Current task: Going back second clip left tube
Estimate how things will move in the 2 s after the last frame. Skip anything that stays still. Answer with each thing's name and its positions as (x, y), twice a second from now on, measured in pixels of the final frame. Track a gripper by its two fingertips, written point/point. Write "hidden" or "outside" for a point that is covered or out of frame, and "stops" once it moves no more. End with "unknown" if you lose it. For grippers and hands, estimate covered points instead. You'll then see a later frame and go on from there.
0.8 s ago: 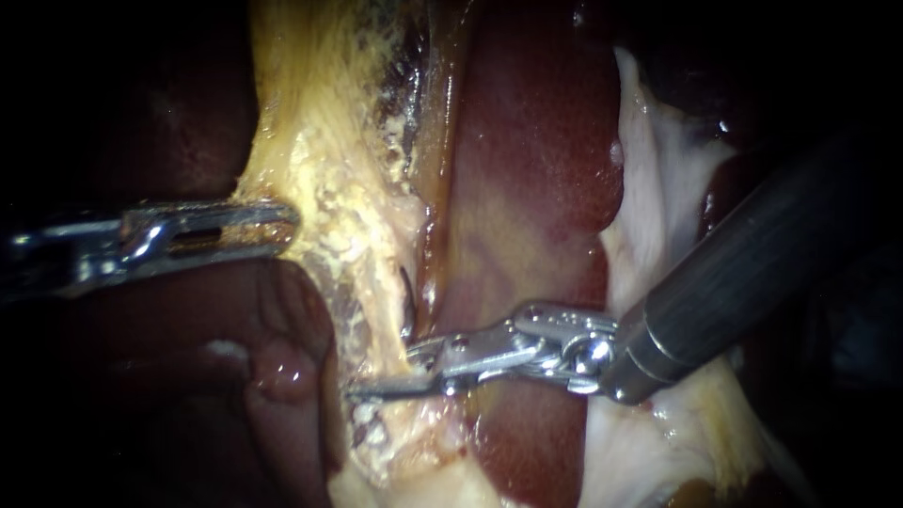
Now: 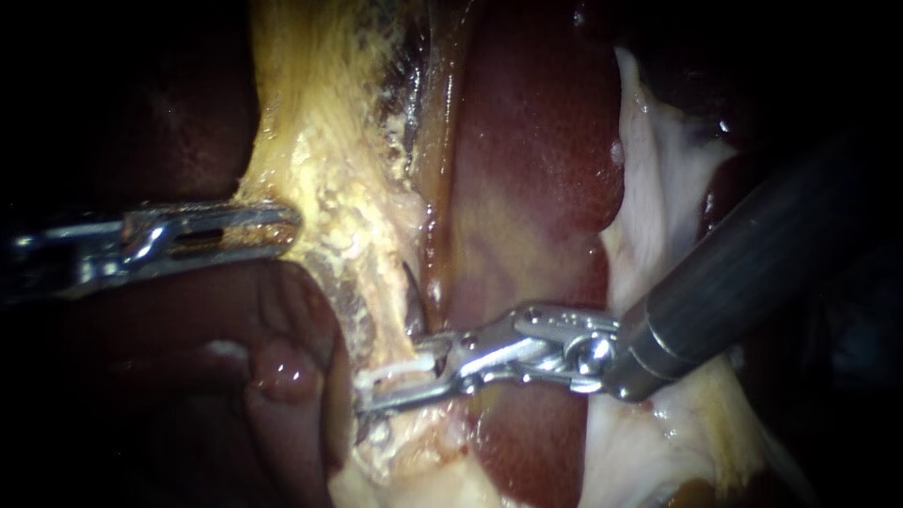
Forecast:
yellowish gallbladder tissue with ducts: (358, 190) (358, 190) (358, 190) (370, 195) (401, 195)
left gripper: (301, 223)/(295, 241) (299, 226)/(293, 244) (298, 226)/(292, 244) (316, 230)/(310, 248) (371, 220)/(365, 238)
right gripper: (354, 361)/(356, 406) (378, 332)/(384, 411) (476, 267)/(488, 358) (506, 236)/(519, 333) (512, 237)/(525, 334)

